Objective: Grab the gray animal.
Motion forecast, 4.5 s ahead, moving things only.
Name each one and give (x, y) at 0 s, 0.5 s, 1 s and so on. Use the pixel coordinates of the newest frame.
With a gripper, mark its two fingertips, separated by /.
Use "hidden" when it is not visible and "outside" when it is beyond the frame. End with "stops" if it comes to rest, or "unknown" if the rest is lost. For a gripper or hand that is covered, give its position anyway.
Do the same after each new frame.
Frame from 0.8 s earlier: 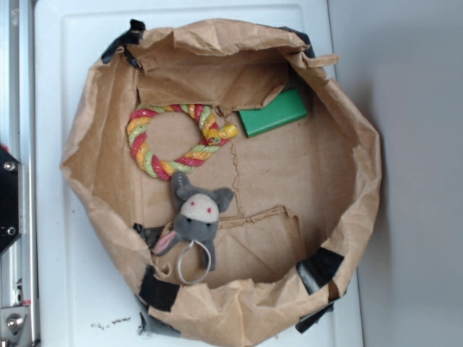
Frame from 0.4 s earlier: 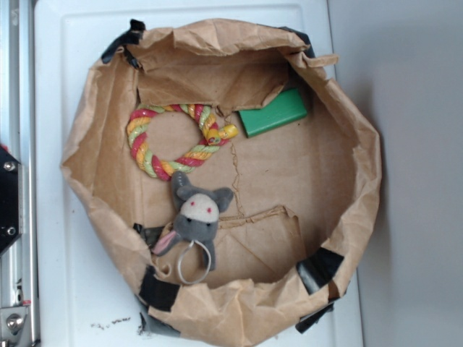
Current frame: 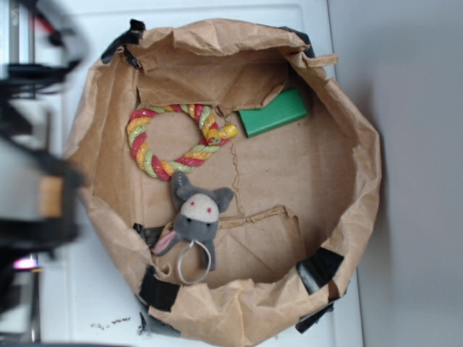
black robot gripper: outside outside outside (210, 177)/(274, 191) (192, 173)/(250, 188) (258, 146)/(316, 157) (210, 158)/(260, 173) (183, 179)/(230, 202) (175, 193)/(223, 210) (172, 204)/(211, 215)

